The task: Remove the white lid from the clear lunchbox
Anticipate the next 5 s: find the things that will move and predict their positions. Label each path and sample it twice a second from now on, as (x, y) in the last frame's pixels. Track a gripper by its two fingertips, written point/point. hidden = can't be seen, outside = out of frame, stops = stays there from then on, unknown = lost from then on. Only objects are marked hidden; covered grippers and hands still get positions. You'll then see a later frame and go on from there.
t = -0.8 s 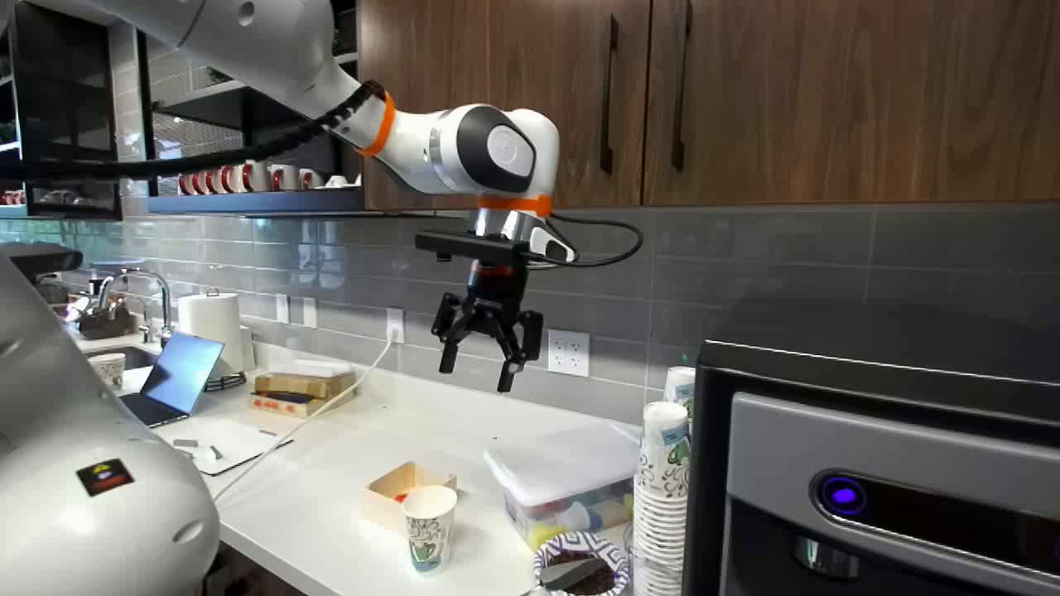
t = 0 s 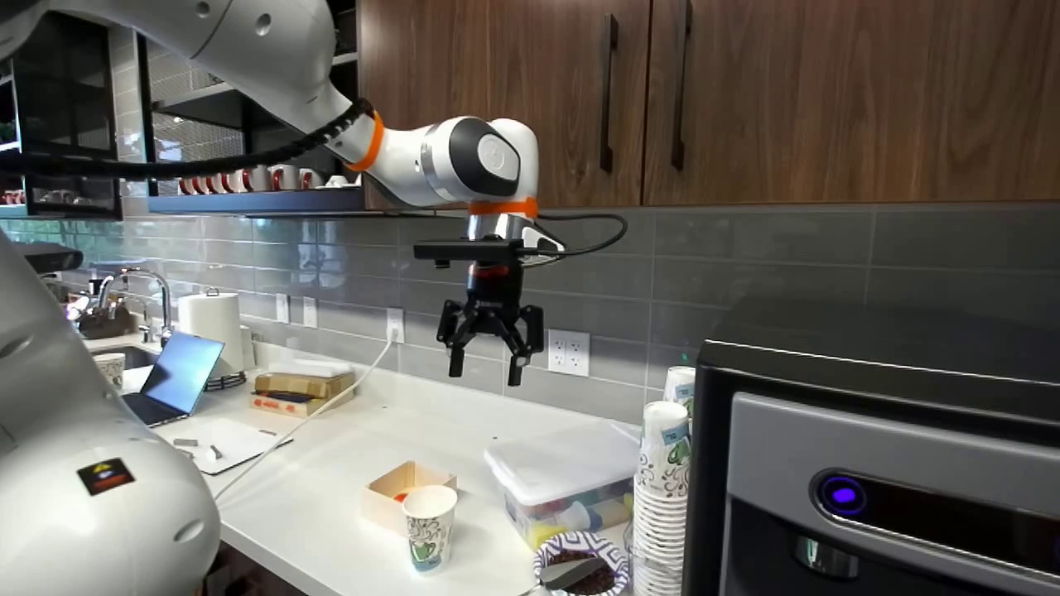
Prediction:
gripper: (515, 385)/(460, 378) (539, 390)/(488, 401) (546, 422)/(495, 434) (542, 454)/(495, 467) (535, 468)/(492, 484) (539, 468)/(497, 485) (542, 470)/(502, 489) (542, 472)/(505, 491) (533, 478)/(513, 488) (528, 478)/(512, 486) (518, 454)/(502, 462)

